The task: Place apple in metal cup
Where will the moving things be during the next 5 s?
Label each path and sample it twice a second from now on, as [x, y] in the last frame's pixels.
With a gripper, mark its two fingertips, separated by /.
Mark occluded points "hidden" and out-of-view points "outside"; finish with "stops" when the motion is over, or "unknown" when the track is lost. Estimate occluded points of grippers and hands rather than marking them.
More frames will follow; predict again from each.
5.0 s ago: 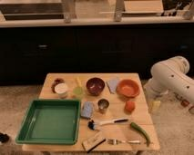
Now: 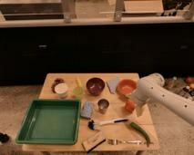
robot's right gripper: [138, 116]/[127, 98] [137, 115]/[126, 98] [137, 116]/[125, 99] [137, 116]/[126, 100] [137, 116]/[125, 100] [137, 116]/[125, 101] [137, 117]/[125, 102] [135, 115]/[127, 105] [134, 114]/[128, 107] [132, 110]/[132, 109] [130, 107]/[129, 106]

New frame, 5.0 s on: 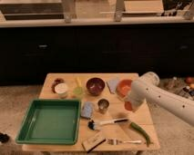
red apple: [129, 105] [126, 104] [124, 104] [121, 103] [118, 102] [115, 101] [113, 100] [110, 100] [107, 99] [105, 98] [103, 97]
robot's right gripper: [130, 107]/[129, 106] [126, 106]/[125, 105] [124, 105]/[123, 104] [119, 103]/[118, 103] [114, 103]/[113, 102] [112, 103]/[111, 102] [110, 102]/[109, 101] [107, 101]/[106, 101] [105, 101]/[104, 100] [105, 100]/[102, 98] [103, 98]/[101, 97]

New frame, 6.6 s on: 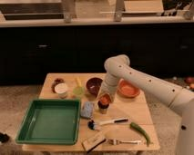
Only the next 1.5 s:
robot's right gripper: [105, 102]/[103, 102] [105, 102]/[103, 102] [109, 105]/[96, 102] [112, 105]/[92, 101]

